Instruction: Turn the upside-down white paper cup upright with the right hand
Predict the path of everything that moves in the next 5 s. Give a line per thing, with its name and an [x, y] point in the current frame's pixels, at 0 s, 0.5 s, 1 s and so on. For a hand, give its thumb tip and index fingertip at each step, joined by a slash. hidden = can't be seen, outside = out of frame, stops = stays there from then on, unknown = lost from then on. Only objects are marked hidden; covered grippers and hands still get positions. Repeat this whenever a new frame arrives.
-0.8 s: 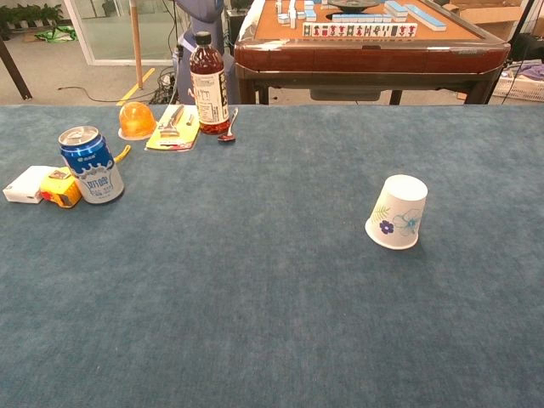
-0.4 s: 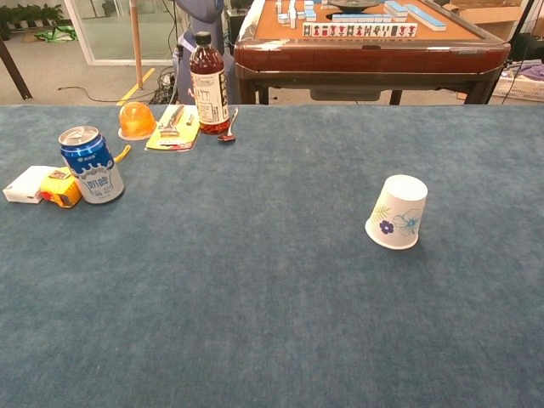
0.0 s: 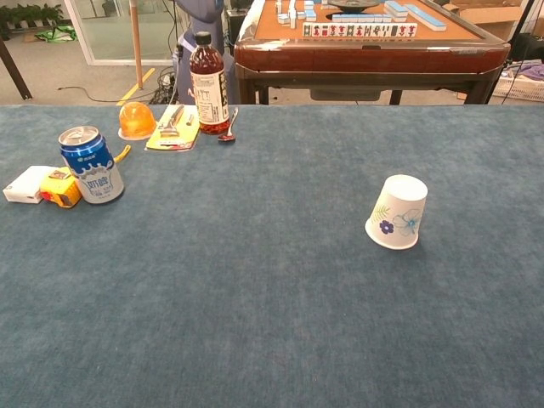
white paper cup with flower print: [397, 213] [397, 213] [397, 213] [397, 213] [397, 213] [397, 213] [397, 214] [397, 202] [432, 203] [459, 220] [487, 229]
right five-fingered robot hand: outside [542, 170]/[524, 124] [489, 192]/[458, 147] [447, 207]/[411, 155] [417, 215]/[381, 154] [406, 219]/[378, 173] [403, 219]/[386, 185] [406, 205]/[394, 175] [448, 206]/[435, 174] [479, 228]/[462, 189] [514, 234]/[484, 167]

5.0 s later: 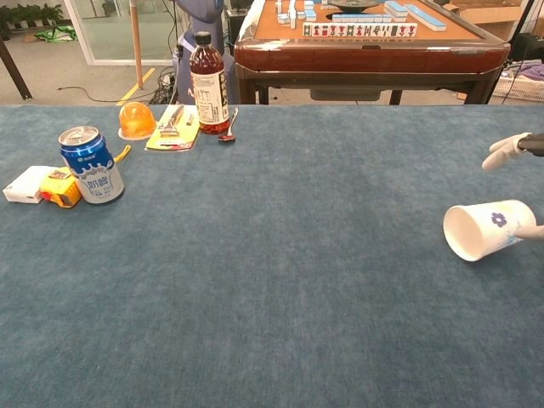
white paper cup with flower print: [487, 229] [498, 237] [496, 235] [496, 235] [491, 232] [473, 214] [476, 223] [484, 232] [495, 230] [502, 228] [502, 228]
right five-fingered robot hand: [514, 234]/[484, 167] [534, 228]/[490, 165] [515, 257]/[469, 198] [504, 257]/[472, 209] [490, 253]/[471, 215] [468, 230]/[461, 194] [472, 238]/[466, 202] [482, 248]/[473, 210] [508, 243]/[488, 183] [527, 239]/[498, 161] outside

